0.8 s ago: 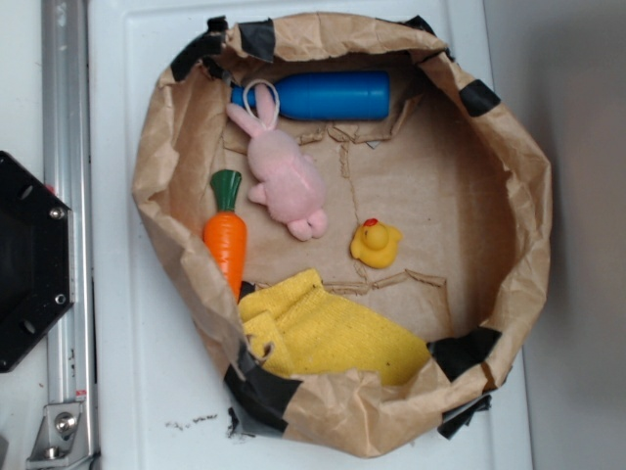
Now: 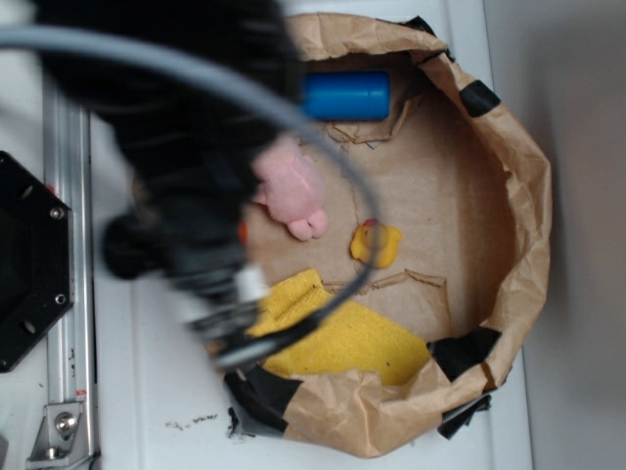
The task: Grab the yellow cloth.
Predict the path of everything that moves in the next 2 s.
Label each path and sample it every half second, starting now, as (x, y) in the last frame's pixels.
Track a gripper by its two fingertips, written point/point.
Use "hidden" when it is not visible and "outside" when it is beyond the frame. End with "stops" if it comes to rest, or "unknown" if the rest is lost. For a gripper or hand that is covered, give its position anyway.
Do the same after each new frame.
pink plush bunny: (283, 172) (292, 169) (301, 166) (309, 163) (314, 161)
black robot gripper: (254, 285)/(191, 306) (293, 258)/(216, 293) (333, 232)/(241, 280) (360, 221)/(246, 275) (373, 221)/(241, 275)

